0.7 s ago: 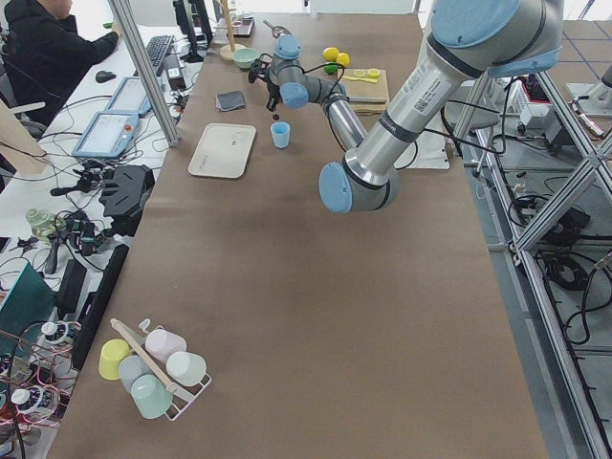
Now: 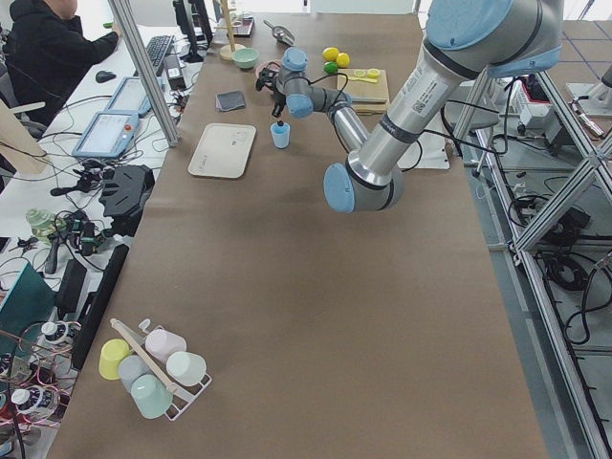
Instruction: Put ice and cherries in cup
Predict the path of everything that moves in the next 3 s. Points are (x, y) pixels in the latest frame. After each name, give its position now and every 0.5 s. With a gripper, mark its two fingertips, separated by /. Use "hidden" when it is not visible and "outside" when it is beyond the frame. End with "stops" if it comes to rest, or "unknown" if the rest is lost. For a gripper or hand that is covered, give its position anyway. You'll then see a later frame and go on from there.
robot's left gripper: (276, 117)/(278, 114) (278, 123)/(281, 115) (265, 125)/(273, 108) (226, 171)/(233, 149) (208, 245)/(220, 219) (212, 273)/(227, 243) (209, 264)/(225, 235)
robot's right gripper: (307, 9)/(301, 3) (308, 9)/(302, 3) (308, 9)/(301, 3) (308, 9)/(302, 3) (308, 6)/(302, 0) (307, 0)/outside outside

